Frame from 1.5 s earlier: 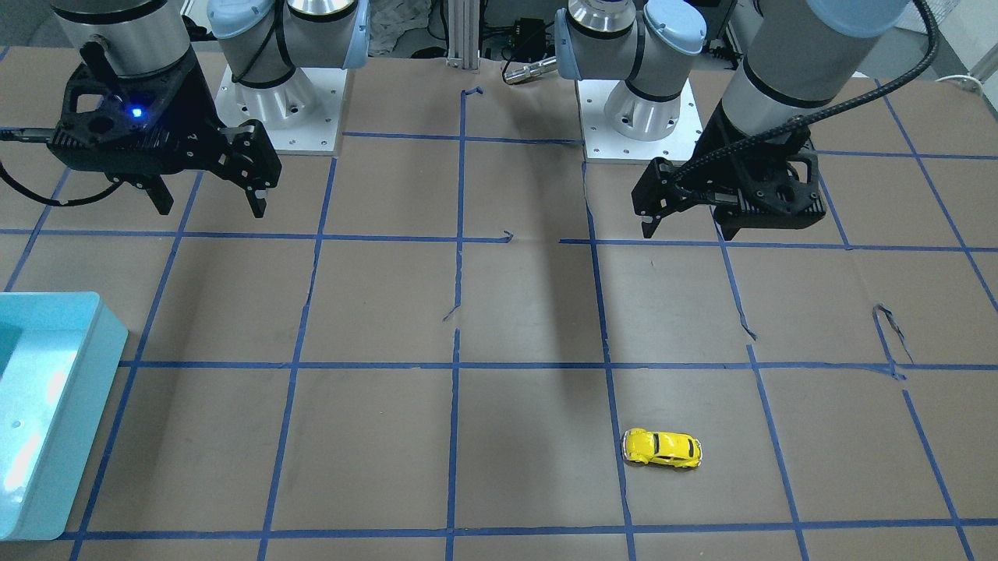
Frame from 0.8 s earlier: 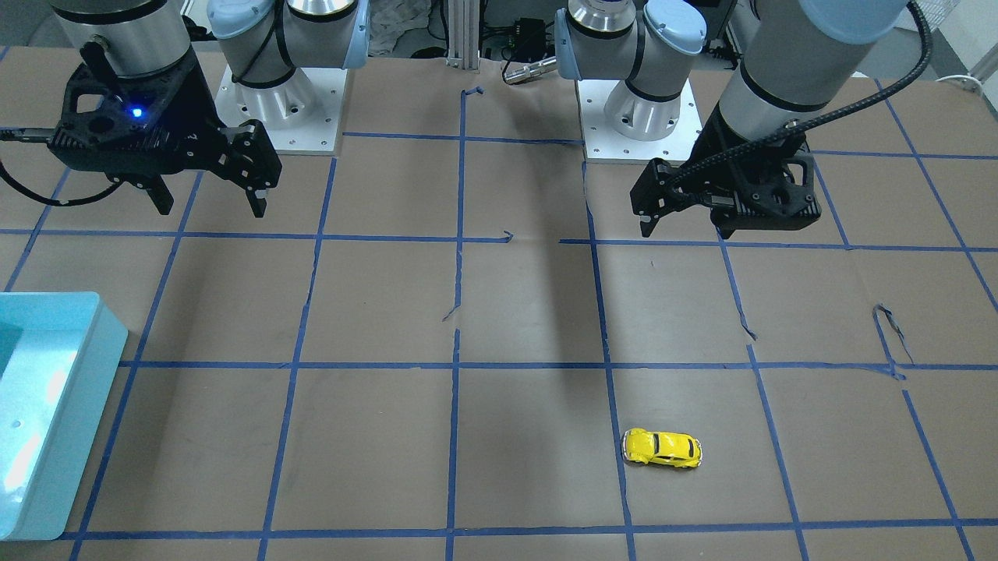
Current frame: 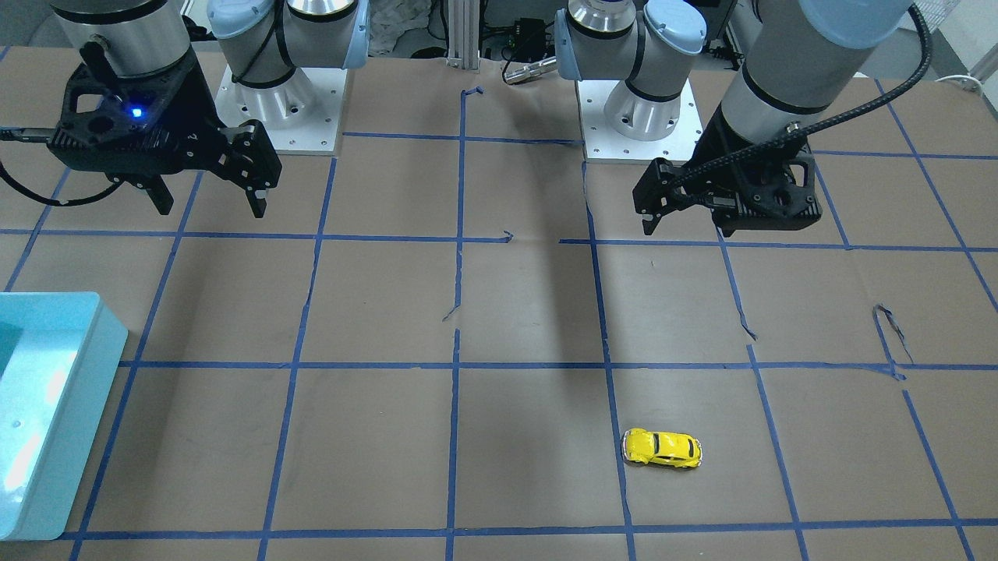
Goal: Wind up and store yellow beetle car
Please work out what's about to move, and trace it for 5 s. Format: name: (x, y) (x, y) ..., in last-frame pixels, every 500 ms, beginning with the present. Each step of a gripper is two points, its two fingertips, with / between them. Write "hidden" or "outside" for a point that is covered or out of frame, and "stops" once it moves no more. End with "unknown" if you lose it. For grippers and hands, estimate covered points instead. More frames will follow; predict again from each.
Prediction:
robot's left gripper: (722, 226)/(651, 225) (718, 218)/(647, 217) (722, 212)/(650, 212) (734, 210)/(662, 211) (741, 237)/(669, 246) (743, 255)/(695, 293) (720, 294)/(705, 351) (690, 358)/(690, 418) (681, 389)/(683, 449) (677, 407)/(679, 466) (674, 418)/(675, 475)

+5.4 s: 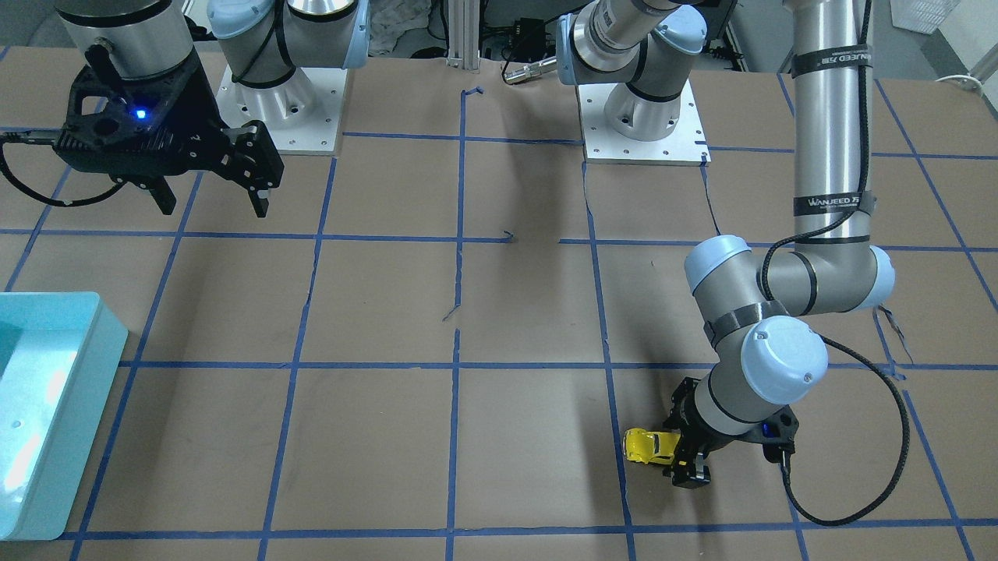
yellow beetle toy car: (663, 449) (659, 456) (635, 451) (609, 445) (603, 443) (607, 444) (613, 444) (629, 445) (647, 446) (670, 449) (699, 448)
robot's left gripper: (673, 423)/(675, 475) (675, 442)/(676, 471) (659, 444)/(663, 472) (619, 427)/(627, 456) (605, 426)/(613, 454) (609, 427)/(615, 455) (622, 430)/(628, 458) (637, 431)/(642, 459) (658, 431)/(662, 459) (686, 434)/(692, 462) (718, 435)/(726, 463)

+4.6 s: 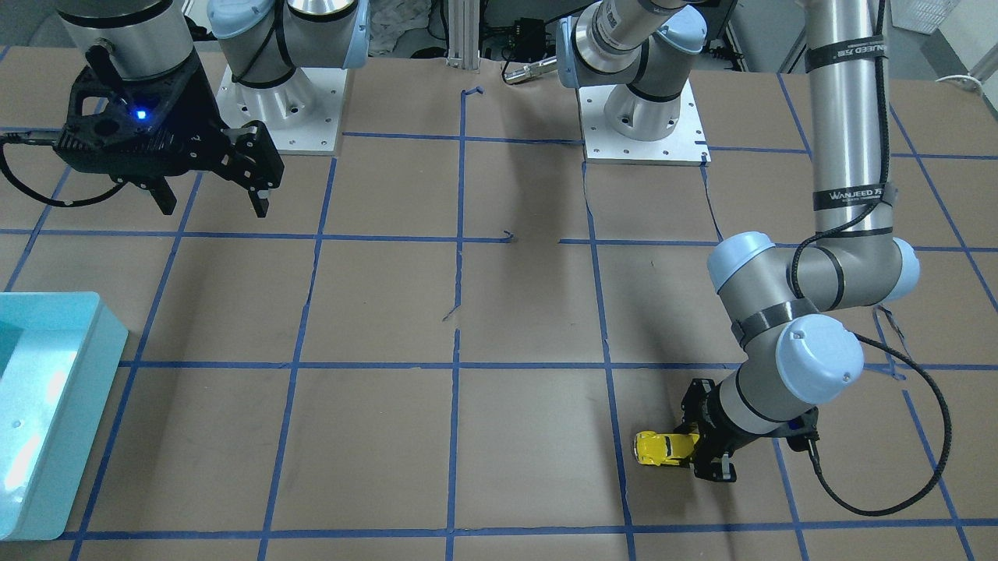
yellow beetle toy car: (672, 449) (702, 448) (732, 448) (750, 448) (757, 449) (625, 445) (470, 440) (343, 436) (231, 434) (139, 432) (139, 432)
robot's left gripper: (690, 434)/(696, 462) (720, 435)/(729, 463) (747, 433)/(755, 461) (767, 432)/(775, 460) (777, 433)/(786, 461) (780, 419)/(800, 475) (815, 407)/(807, 462) (850, 352)/(803, 395) (817, 257)/(757, 289) (822, 234)/(749, 248) (799, 218)/(718, 220)

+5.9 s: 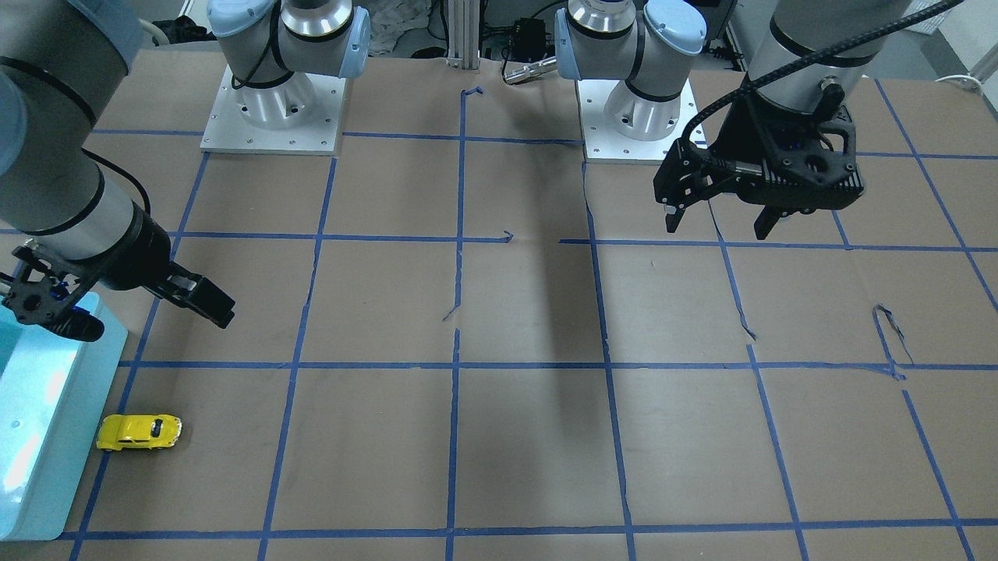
robot's right gripper: (226, 318)/(169, 292) (204, 339)/(169, 297) (191, 355)/(170, 305) (166, 402)/(162, 346) (152, 419)/(156, 361) (138, 433)/(147, 374) (125, 445)/(136, 386) (123, 456)/(135, 397) (128, 457)/(140, 399) (133, 453)/(142, 405) (141, 446)/(147, 418)

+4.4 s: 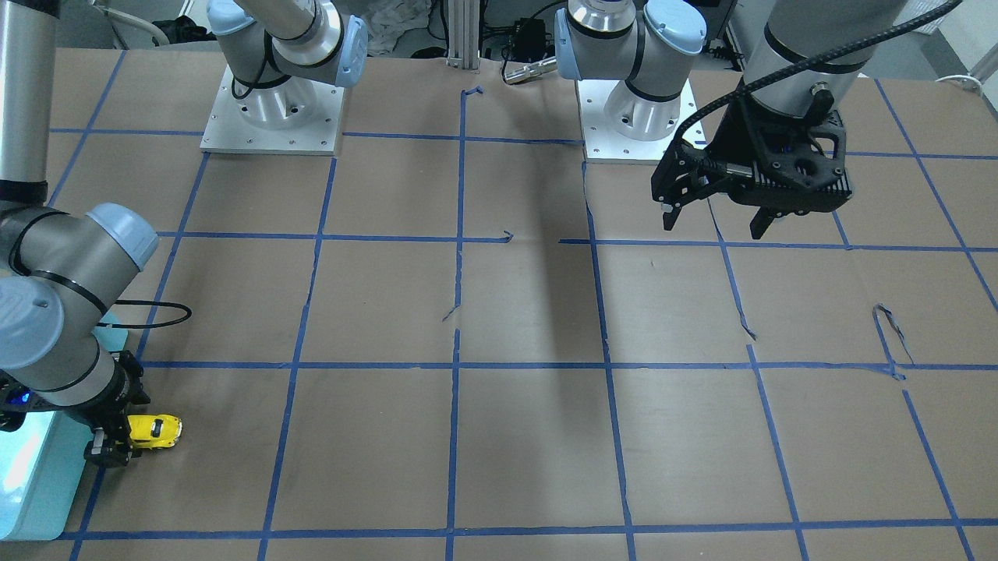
yellow beetle toy car: (139, 432) (143, 432) (131, 426) (88, 410) (46, 394) (15, 384) (9, 387) (3, 390) (9, 408) (19, 425) (19, 425)
robot's right gripper: (133, 454)/(142, 403) (141, 446)/(146, 417) (133, 442)/(139, 412) (109, 420)/(113, 389) (62, 412)/(48, 387) outside outside outside (7, 414)/outside (20, 417)/outside outside

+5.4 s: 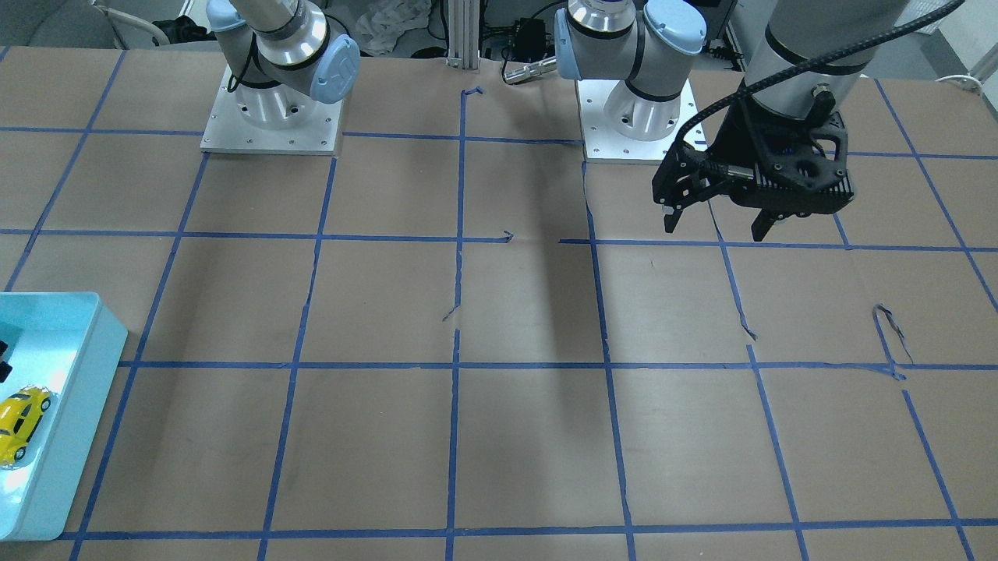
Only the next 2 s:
robot's right gripper: (8, 371)/outside (110, 306)/(38, 293) (254, 265)/(181, 249) (266, 260)/(188, 250) (261, 234)/(178, 230)

